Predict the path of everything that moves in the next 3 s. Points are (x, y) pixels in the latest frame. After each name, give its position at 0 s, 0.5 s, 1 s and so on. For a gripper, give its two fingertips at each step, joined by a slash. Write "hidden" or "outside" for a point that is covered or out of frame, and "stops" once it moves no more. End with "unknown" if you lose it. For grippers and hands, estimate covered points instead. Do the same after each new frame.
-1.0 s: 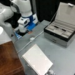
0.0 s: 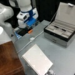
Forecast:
gripper: (29, 28)/(32, 25) (28, 28)/(34, 23) (27, 27)/(34, 22) (28, 27)/(34, 22) (30, 27)/(37, 22) (31, 28)/(38, 22) (32, 28)/(39, 23)

